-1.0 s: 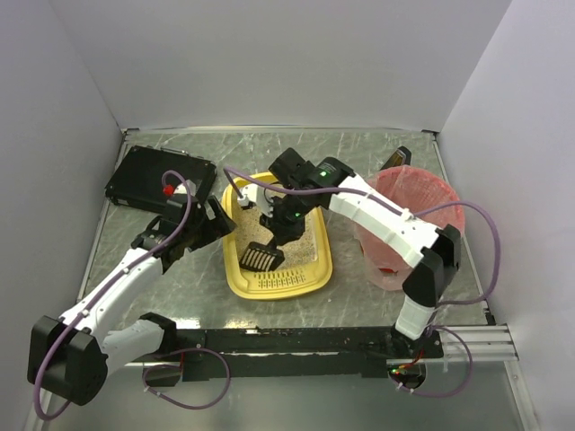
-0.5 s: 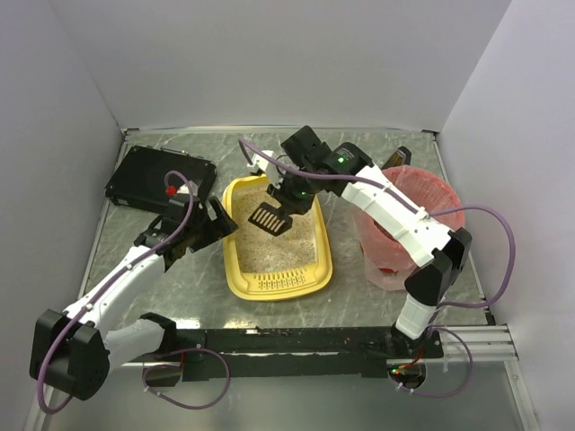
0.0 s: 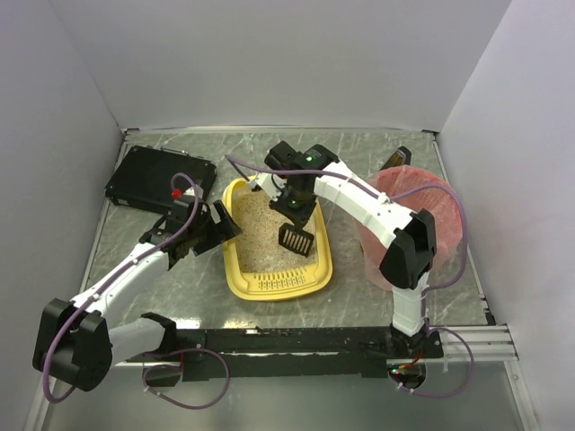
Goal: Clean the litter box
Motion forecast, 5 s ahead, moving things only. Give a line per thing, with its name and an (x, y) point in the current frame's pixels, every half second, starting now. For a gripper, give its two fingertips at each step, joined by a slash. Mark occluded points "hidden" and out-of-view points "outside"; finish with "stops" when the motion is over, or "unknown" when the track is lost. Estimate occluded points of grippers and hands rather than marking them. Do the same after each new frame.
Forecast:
black slotted litter scoop: (296, 233) (293, 242) (282, 247) (273, 242) (267, 237) (279, 219) (296, 209) (287, 200) (275, 204) (270, 205) (264, 205)
robot's left gripper: (216, 243)/(240, 230) (223, 249)/(245, 236) (228, 248)/(247, 236) (228, 248)/(247, 236) (224, 251)/(244, 238) stops
robot's right gripper: (300, 228)/(302, 224) (303, 241)/(305, 239) (289, 237)/(292, 237) (270, 236)/(273, 236) (270, 229)/(273, 229) (286, 208)/(289, 208) (303, 204)/(306, 204) (289, 196)/(293, 197) (270, 200)/(273, 201) (275, 203)/(278, 203) (266, 198)/(270, 197)

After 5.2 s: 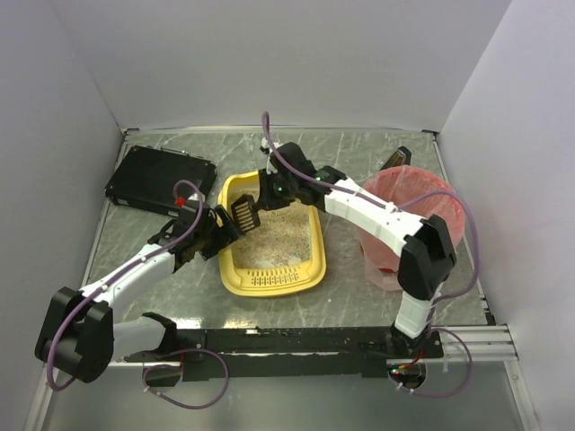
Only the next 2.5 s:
black slotted litter scoop: (253, 210) (285, 199) (274, 201) (267, 216) (272, 221) (273, 222)
robot's left gripper: (224, 247)/(244, 234) (223, 246)/(243, 232) (217, 245)/(241, 230) (211, 244)/(236, 229) (196, 231)/(222, 214) (166, 197)/(192, 174)
robot's right gripper: (259, 206)/(263, 205) (287, 198)/(291, 197) (281, 197)/(284, 196) (269, 206)/(284, 204) (284, 185)/(315, 181) (392, 147)/(428, 160)

